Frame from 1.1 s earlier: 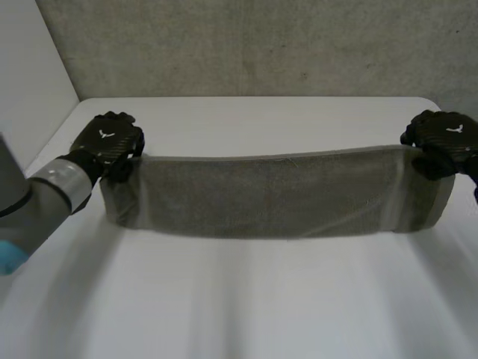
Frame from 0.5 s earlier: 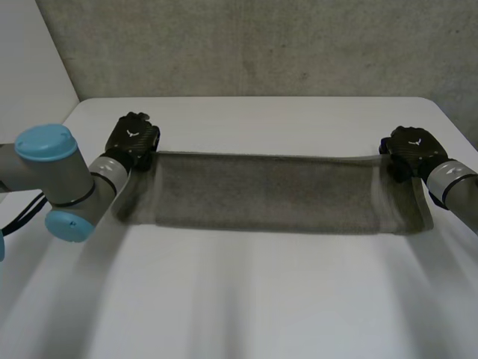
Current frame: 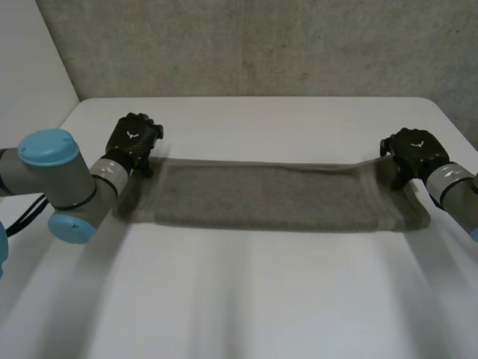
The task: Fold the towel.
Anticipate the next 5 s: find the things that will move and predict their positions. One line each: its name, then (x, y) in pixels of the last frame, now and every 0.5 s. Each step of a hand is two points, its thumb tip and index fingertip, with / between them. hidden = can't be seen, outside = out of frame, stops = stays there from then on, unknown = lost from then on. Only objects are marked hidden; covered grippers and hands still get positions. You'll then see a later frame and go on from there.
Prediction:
gray towel: (270, 195) (270, 195) (270, 195) (287, 198) (318, 207) (291, 207) (287, 209) (299, 213) (301, 218) (277, 219) (278, 223)
left robot hand: (149, 175)/(161, 136) (142, 176)/(158, 120) (134, 207)/(151, 147) (128, 219)/(144, 157) (122, 221)/(137, 157) (140, 212)/(158, 147) (185, 208)/(206, 145) (209, 226)/(232, 167) (196, 229)/(218, 166) (192, 208)/(210, 142) (222, 204)/(237, 138)
right robot hand: (395, 187)/(382, 153) (408, 191)/(393, 134) (410, 232)/(391, 194) (413, 218)/(400, 200) outside (276, 200)/(249, 159) (339, 219)/(315, 177) (379, 239)/(365, 222) (348, 231)/(332, 212) (272, 221)/(244, 186) (304, 225)/(270, 170)

